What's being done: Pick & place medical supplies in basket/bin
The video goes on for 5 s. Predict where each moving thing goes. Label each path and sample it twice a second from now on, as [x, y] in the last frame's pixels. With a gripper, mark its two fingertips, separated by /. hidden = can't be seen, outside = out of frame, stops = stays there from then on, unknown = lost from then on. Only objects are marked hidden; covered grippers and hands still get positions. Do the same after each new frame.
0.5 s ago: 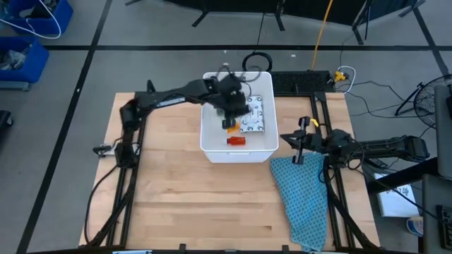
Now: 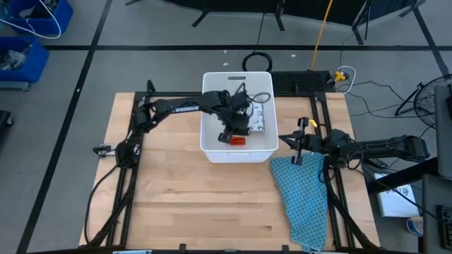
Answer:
red bottle: [236, 141] hidden hidden hidden [234, 131] stops
robot's left gripper: [239, 130]/[238, 133] [241, 142]/[239, 144] [240, 142]/[237, 145] [241, 130]/[232, 141] [212, 125]/[210, 130] [185, 141]/[185, 141] [185, 141]/[185, 141] [182, 136]/[182, 136] [180, 133]/[180, 133] [179, 128]/[179, 128] [176, 133]/[176, 133]

